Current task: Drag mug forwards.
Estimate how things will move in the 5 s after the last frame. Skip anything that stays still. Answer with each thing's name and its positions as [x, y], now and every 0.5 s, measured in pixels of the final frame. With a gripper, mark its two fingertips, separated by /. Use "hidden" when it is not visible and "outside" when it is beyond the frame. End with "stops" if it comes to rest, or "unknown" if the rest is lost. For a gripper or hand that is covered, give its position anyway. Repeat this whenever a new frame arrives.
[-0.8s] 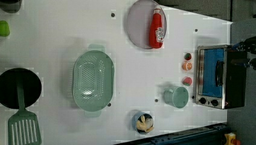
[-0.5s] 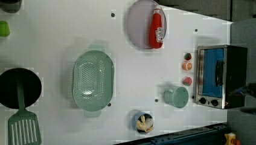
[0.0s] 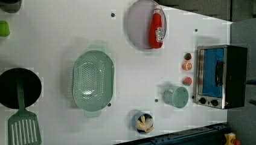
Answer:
green mug: [176, 97] [176, 97] [176, 97] [176, 97] [176, 96] [176, 91] [177, 79] [179, 64] [180, 46] [180, 38] [180, 35]
robot gripper: [245, 83]/[249, 101] [194, 83]/[197, 100] [183, 83]/[187, 99] [178, 84]/[181, 95] [174, 83]/[176, 91] [174, 78]/[176, 82] [175, 67]/[176, 70] [177, 51]/[178, 55] [179, 32]/[180, 36] [177, 24]/[179, 30] [176, 19]/[178, 31]

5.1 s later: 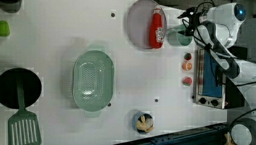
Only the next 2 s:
robot gripper: [177, 18]/[178, 32] [191, 24]/[196, 42] [233, 37]/[240, 59] [242, 60]/[248, 81] [247, 72]/[252, 92]

